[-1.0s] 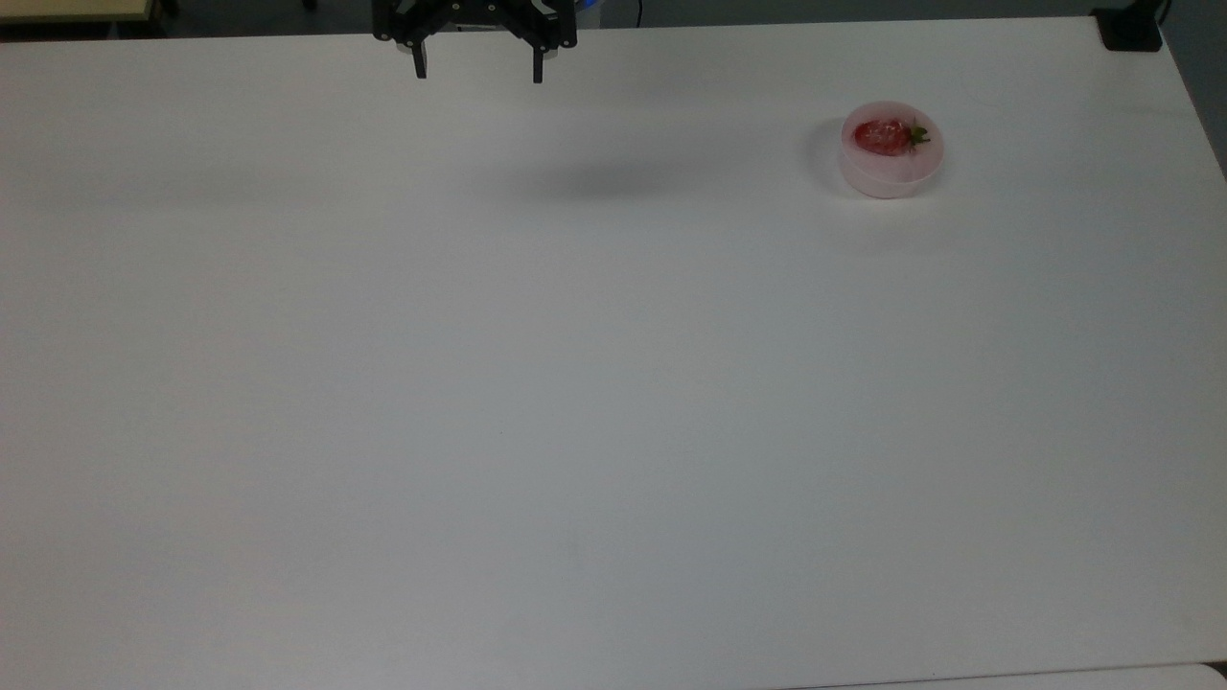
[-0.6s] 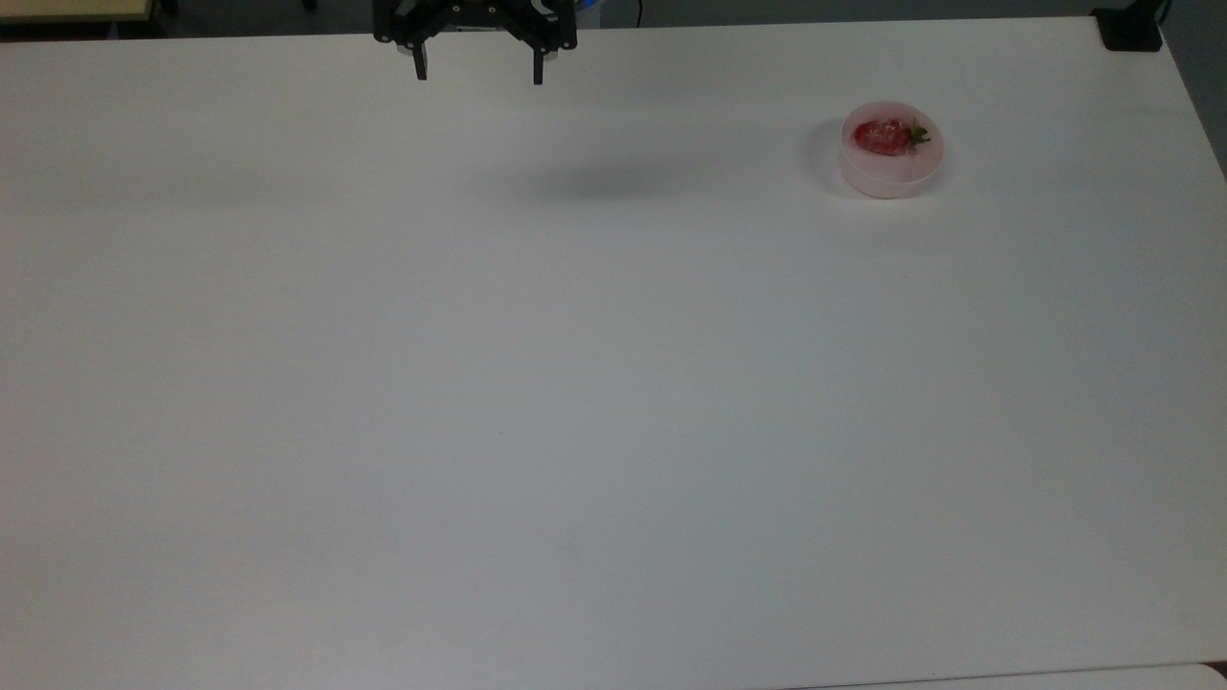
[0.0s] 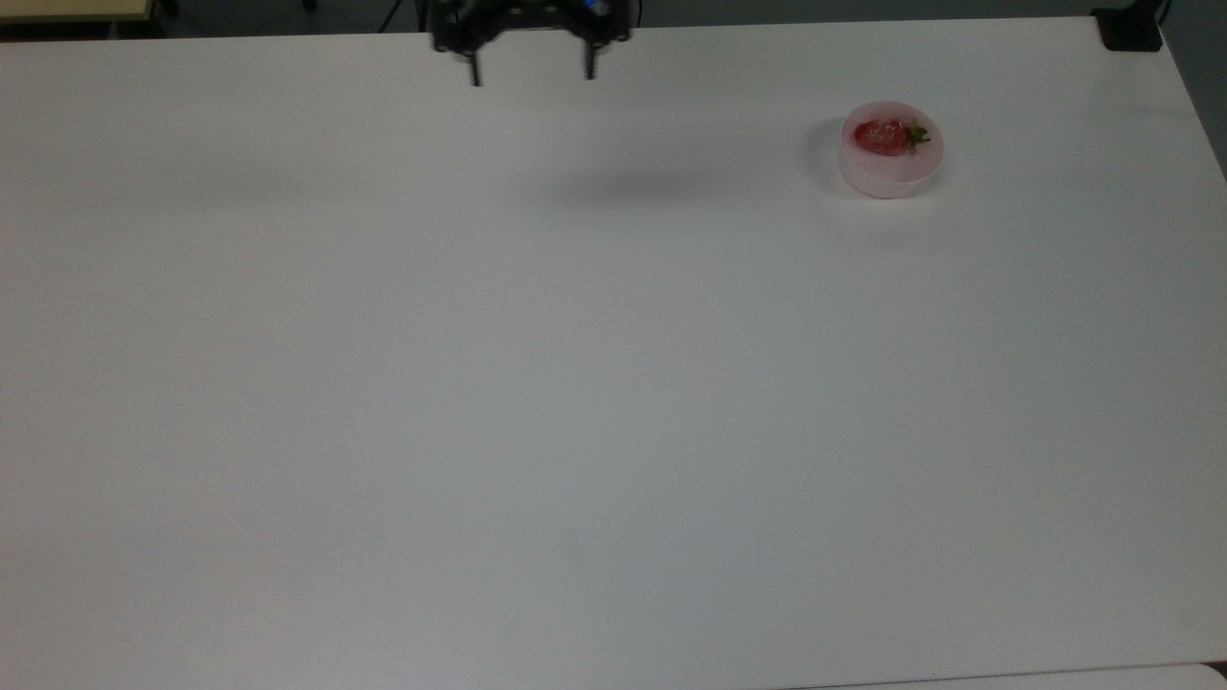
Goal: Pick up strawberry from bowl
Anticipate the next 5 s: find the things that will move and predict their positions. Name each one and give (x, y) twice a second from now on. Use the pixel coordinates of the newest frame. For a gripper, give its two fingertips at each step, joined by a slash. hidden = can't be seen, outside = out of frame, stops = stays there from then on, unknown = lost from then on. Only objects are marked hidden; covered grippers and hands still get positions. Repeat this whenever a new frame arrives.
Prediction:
red strawberry with green leaves: (890, 136) (890, 136) (890, 136) (890, 136) (890, 136) (890, 136) (885, 143) (881, 148) (880, 153) (910, 119) (773, 157)
gripper: (475, 74)/(579, 70) (724, 70)/(803, 36) (827, 83)/(881, 39) (864, 124)/(903, 81) (871, 136)/(904, 97) (868, 154)/(899, 117) (858, 165)/(888, 129) (858, 169)/(877, 145) (864, 167)/(878, 148) (894, 127)/(910, 108) (734, 161)/(763, 144)

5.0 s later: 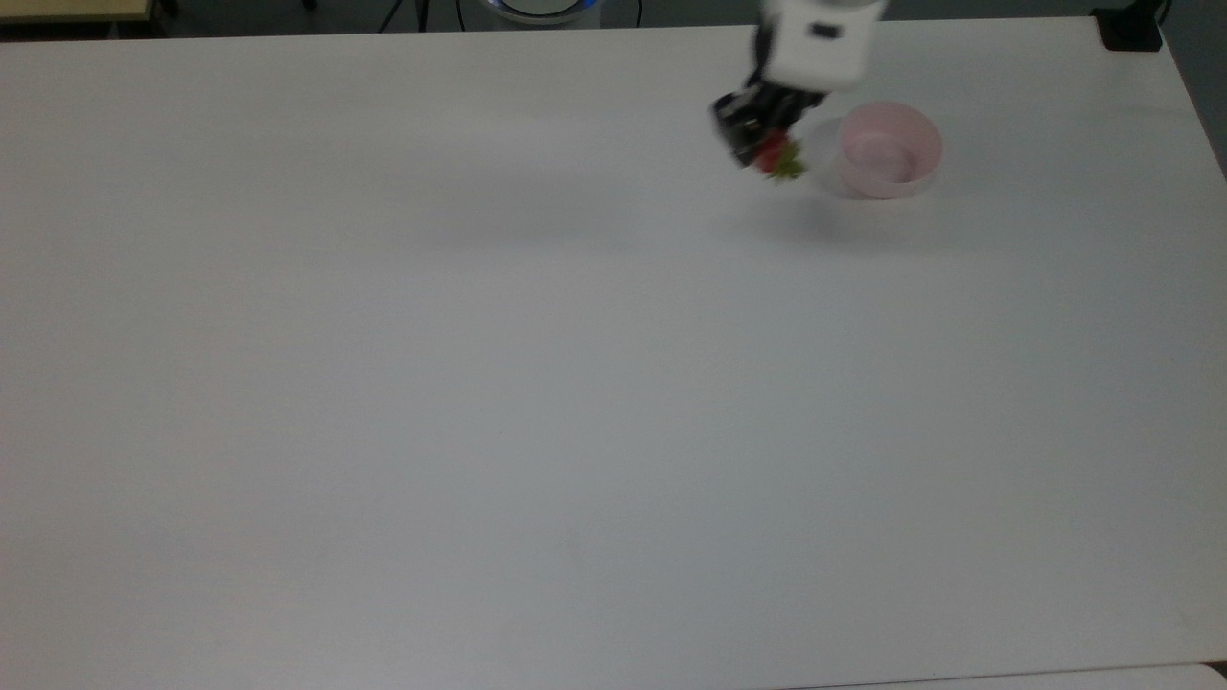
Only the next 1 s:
red strawberry with green leaves: (776, 155) (634, 288) (583, 384)
gripper: (738, 159)/(767, 143) (600, 288)/(633, 276) (580, 392)/(615, 389)

